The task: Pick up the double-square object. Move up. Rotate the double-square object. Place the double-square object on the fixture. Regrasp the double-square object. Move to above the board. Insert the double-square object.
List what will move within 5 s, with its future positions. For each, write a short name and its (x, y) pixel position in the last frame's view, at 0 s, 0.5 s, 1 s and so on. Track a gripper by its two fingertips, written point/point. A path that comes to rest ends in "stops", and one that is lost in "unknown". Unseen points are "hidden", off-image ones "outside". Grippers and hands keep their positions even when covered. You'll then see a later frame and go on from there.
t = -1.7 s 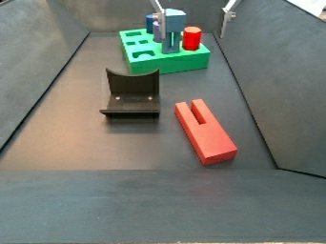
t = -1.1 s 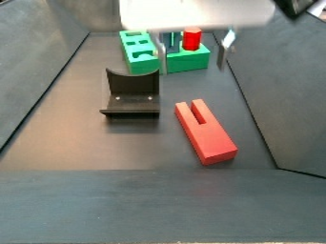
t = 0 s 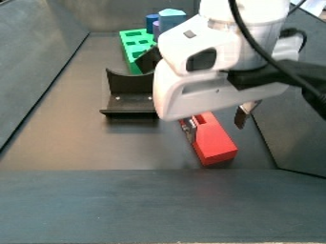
red two-pronged double-square block: (205, 131) (205, 131) (205, 131) (205, 129) (205, 124) (205, 118) (203, 101) (201, 73) (206, 66) (213, 65) (220, 66)
gripper: (194, 138)/(234, 126) (195, 147)/(233, 135) (196, 153)/(233, 140) (205, 148)/(221, 142) (204, 147)/(220, 140) (204, 138)/(220, 132) (204, 121)/(222, 115) (200, 85)/(216, 81) (200, 80)/(219, 79) (199, 79)/(219, 82) (200, 78)/(218, 83)

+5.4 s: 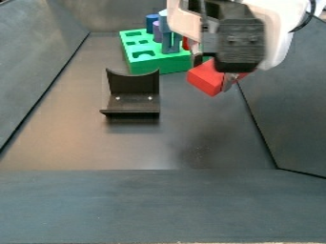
red two-pronged double-square block: (226, 68) (232, 72) (237, 77) (239, 85) (236, 90) (234, 95) (226, 96) (219, 96) (216, 111) (213, 124) (209, 132)
gripper: (202, 76)/(217, 85) (204, 75)/(214, 86) (207, 75)/(211, 86) (210, 75)/(208, 86) (214, 76)/(204, 85) (216, 77)/(201, 83) (218, 79)/(200, 82) (219, 80)/(199, 81) (216, 97)/(198, 97) (213, 109)/(196, 110) (221, 114)/(184, 116)

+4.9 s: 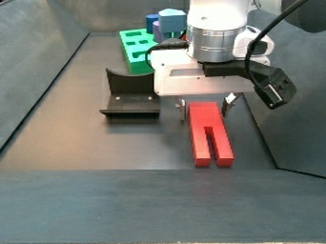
gripper: (218, 115)/(188, 116) (223, 103)/(185, 105) (228, 85)/(187, 87) (228, 78)/(190, 87) (223, 76)/(194, 91) (217, 74)/(200, 95) (210, 73)/(208, 96) (203, 73)/(216, 96) (197, 74)/(223, 95) (192, 76)/(228, 92) (189, 79)/(231, 88)

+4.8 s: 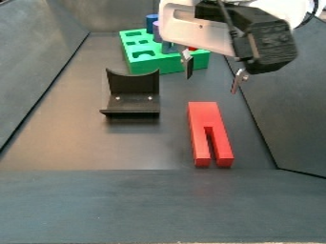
red two-pronged double-square block: (209, 132) (209, 132) (209, 132) (209, 132) (209, 132) (208, 132) (211, 118) (215, 99) (221, 78) (219, 58) (200, 47)
gripper: (190, 78)/(230, 90) (188, 82)/(231, 86) (188, 86)/(230, 85) (187, 102)/(227, 101) (186, 113)/(223, 113) (194, 117)/(211, 116) (196, 103)/(214, 103) (197, 86)/(216, 86) (201, 65)/(221, 66) (205, 42)/(227, 42) (184, 36)/(204, 37)

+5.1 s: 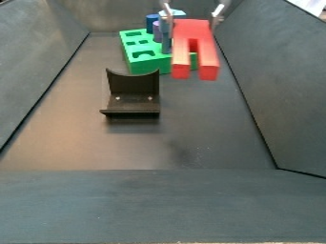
red two-pronged double-square block: (194, 47) (166, 46) (147, 42) (136, 34) (135, 34) (135, 43) (136, 58) (135, 72) (133, 76) stops
gripper: (179, 36)/(199, 37) (159, 36)/(177, 37) (140, 30)/(159, 31) (127, 18)/(145, 19) (124, 15)/(143, 16) (125, 13)/(143, 13) (126, 27)/(144, 27) (127, 54)/(143, 54) (115, 49)/(151, 50) (110, 19)/(150, 20) outside

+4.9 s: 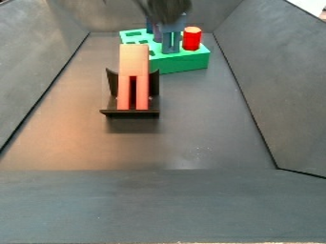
red two-pronged double-square block: (133, 76) (133, 76) (133, 76) (133, 76) (133, 76) (133, 76) (133, 76) (133, 76) (133, 76) (132, 75) (133, 52)
gripper: outside outside outside outside outside outside outside (108, 12)/(150, 9) (113, 45)/(151, 42) (124, 58)/(141, 57) (124, 35)/(143, 34)

